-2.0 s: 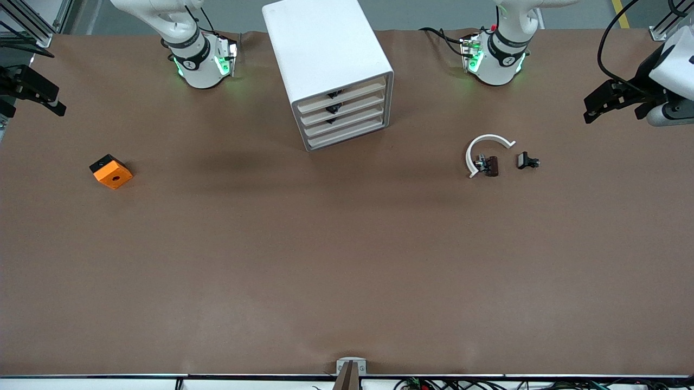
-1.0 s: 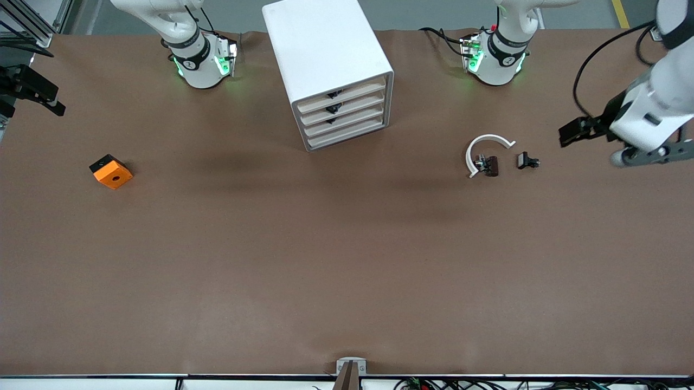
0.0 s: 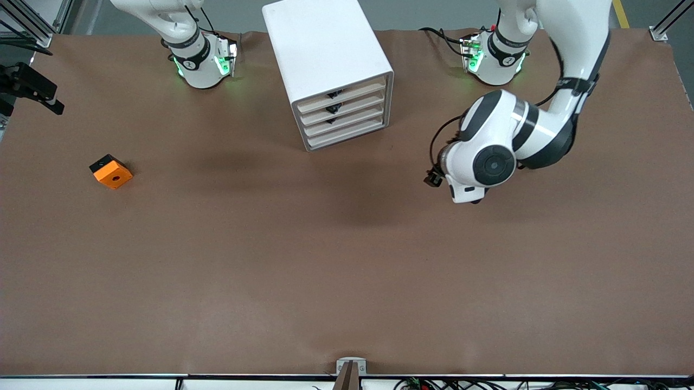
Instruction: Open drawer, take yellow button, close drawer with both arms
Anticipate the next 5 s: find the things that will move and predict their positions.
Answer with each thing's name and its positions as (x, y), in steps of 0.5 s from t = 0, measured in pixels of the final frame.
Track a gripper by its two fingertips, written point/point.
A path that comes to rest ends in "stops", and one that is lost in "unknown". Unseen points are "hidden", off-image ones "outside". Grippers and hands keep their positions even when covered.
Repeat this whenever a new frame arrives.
white cabinet drawer: (331, 61) (331, 61) (331, 61) (331, 61) (331, 61) (331, 61) (336, 74) (343, 94) (351, 114) (354, 121) (354, 121)
robot's left gripper: (431, 172)/(449, 145) (395, 162)/(396, 132) (367, 150)/(365, 124) (352, 126)/(350, 109) (346, 106)/(344, 95) (344, 98)/(343, 94) (348, 107)/(347, 104) (358, 135)/(357, 132) (367, 155)/(366, 151) (373, 175)/(367, 155) (395, 201)/(391, 172)
robot's right gripper: (14, 112)/(61, 111) (8, 112)/(55, 112) (29, 136)/(73, 136) (48, 155)/(89, 155) (53, 159)/(93, 159) (53, 158)/(93, 158) (49, 159)/(90, 160) (80, 159)/(120, 167) (145, 149)/(181, 163) (232, 129)/(264, 148) (303, 125)/(327, 148)

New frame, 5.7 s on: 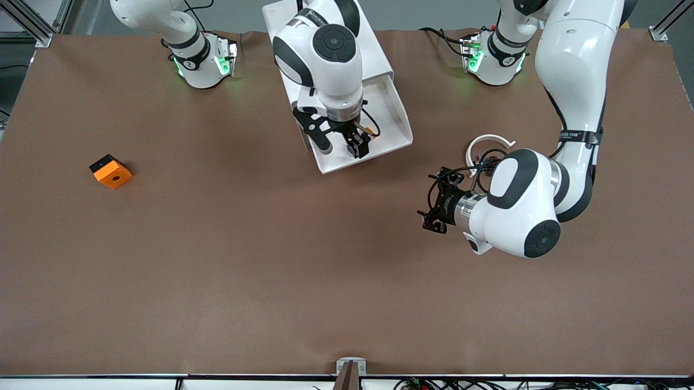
white cabinet drawer: (354, 121) (354, 121) (354, 121) (354, 121) (354, 121) (354, 121) (354, 121) (353, 121) (347, 105) (340, 86) (332, 63)
yellow button with black body: (361, 142) (361, 142) (361, 142) (361, 142) (361, 142) (361, 142) (361, 142) (353, 147) (261, 173) (182, 198) (134, 222)
robot's left gripper: (420, 211)/(431, 178) (429, 214)/(448, 185) (404, 196)/(429, 172) (397, 205)/(422, 184) (399, 190)/(425, 172) (398, 187)/(424, 170) (391, 180)/(417, 164) (385, 171)/(412, 156) (369, 155)/(397, 144) (347, 131)/(375, 121) (338, 117)/(365, 108)
robot's right gripper: (337, 130)/(357, 154) (346, 133)/(365, 157) (348, 136)/(367, 159) (347, 136)/(368, 159) (349, 138)/(367, 158) (352, 143)/(365, 155) (354, 145)/(364, 154) (343, 150)/(353, 159) (250, 176)/(264, 183) (173, 206)/(189, 210) (124, 231)/(139, 232)

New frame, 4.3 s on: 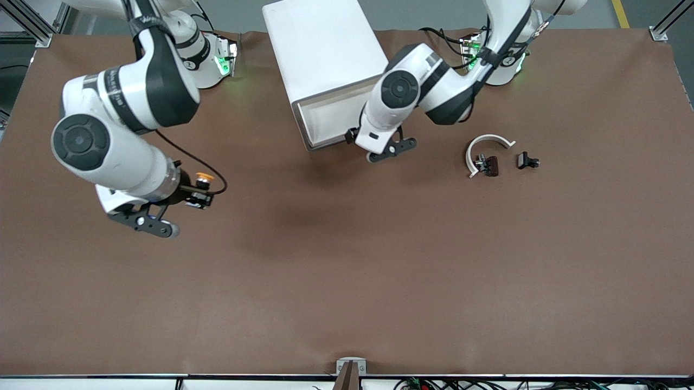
white cabinet drawer: (343, 94) (334, 69) (331, 61) stops
yellow button with black body: (201, 190) (147, 215) (130, 224) (137, 225) (145, 225) (149, 225) stops
robot's left gripper: (354, 140)/(382, 129) (339, 119)/(367, 110) (335, 114)/(363, 105) (338, 129)/(365, 118) (386, 186)/(414, 172) (456, 206)/(488, 191) (528, 179)/(569, 172) (586, 146)/(633, 143) (595, 134)/(642, 132) (592, 129)/(639, 126) (598, 122)/(647, 119)
robot's right gripper: (191, 197)/(206, 202) (136, 226)/(151, 228) (122, 231)/(136, 232) (132, 232)/(145, 232) (140, 232)/(152, 232) (144, 231)/(156, 232) (145, 231)/(156, 233) (143, 234)/(154, 235) (119, 238)/(147, 239) (65, 213)/(102, 210) (45, 212)/(86, 209)

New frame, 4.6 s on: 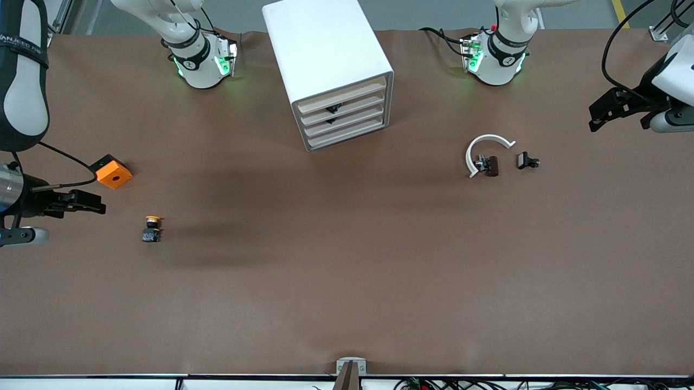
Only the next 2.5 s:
robot's right gripper: (64, 214)/(103, 210) (40, 206)/(82, 203) (12, 169)/(57, 163) (25, 137)/(68, 133) (27, 130)/(71, 126) (31, 127)/(74, 123)

